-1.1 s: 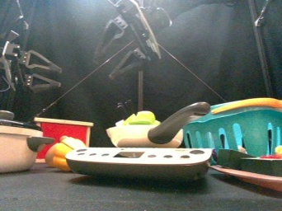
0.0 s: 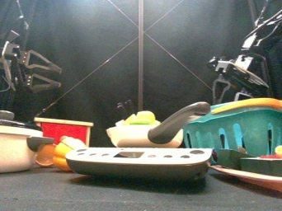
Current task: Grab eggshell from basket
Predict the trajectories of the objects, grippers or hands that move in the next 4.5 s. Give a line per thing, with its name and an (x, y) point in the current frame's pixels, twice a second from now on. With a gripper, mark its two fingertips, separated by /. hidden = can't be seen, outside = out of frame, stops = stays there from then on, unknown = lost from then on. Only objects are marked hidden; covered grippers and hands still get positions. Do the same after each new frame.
right gripper: (215, 110)/(233, 122) (219, 125)/(238, 136) (222, 136)/(241, 146) (221, 137)/(241, 146) (221, 137)/(240, 146) (221, 137)/(240, 146) (222, 139)/(240, 146) (224, 141)/(241, 146) (224, 144)/(241, 148) (224, 147)/(241, 150)

